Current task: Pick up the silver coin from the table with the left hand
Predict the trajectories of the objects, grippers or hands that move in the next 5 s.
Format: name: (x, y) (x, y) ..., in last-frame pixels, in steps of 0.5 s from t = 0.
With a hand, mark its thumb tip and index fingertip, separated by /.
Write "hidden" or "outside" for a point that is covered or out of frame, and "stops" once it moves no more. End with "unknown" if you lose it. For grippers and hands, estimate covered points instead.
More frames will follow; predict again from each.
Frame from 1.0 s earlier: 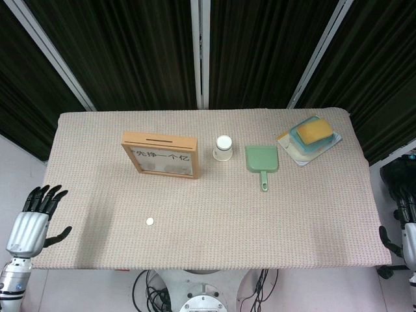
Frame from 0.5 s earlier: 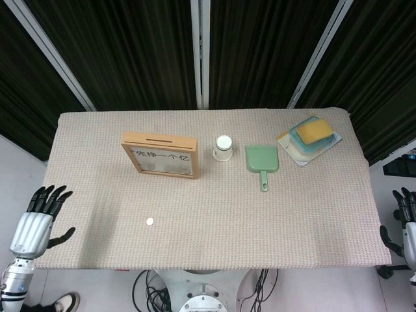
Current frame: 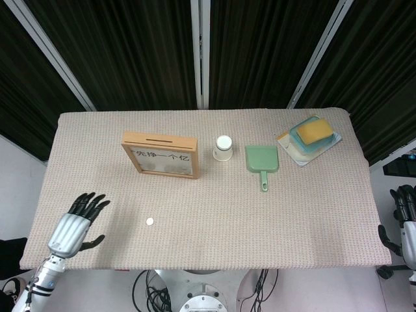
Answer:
left robot hand: (104, 236)/(109, 201) (136, 239)/(147, 211) (146, 235)/(153, 216) (147, 231)/(151, 218) (147, 230)/(151, 221) (147, 229)/(151, 221) (148, 227)/(151, 220) (149, 224)/(151, 219) (150, 223)/(151, 218) (150, 221)/(151, 218) (145, 217)/(145, 215)
right robot hand: (380, 226)/(391, 190) (382, 227)/(396, 191) (386, 229)/(398, 191) (387, 230)/(398, 191) (386, 230)/(398, 191) (387, 231)/(398, 191) (388, 232)/(398, 191) (389, 233)/(399, 192) (393, 236)/(399, 192) stops

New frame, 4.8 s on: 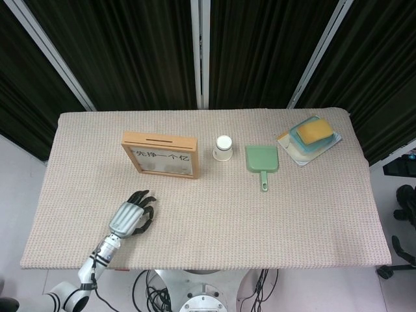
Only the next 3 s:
silver coin: (152, 220) (138, 212) (109, 163) (148, 143) (152, 141) stops
left robot hand: (151, 220)/(151, 218) (136, 213)/(136, 210) (107, 164)/(107, 162) (147, 144)/(147, 141) (151, 141)/(151, 139) stops

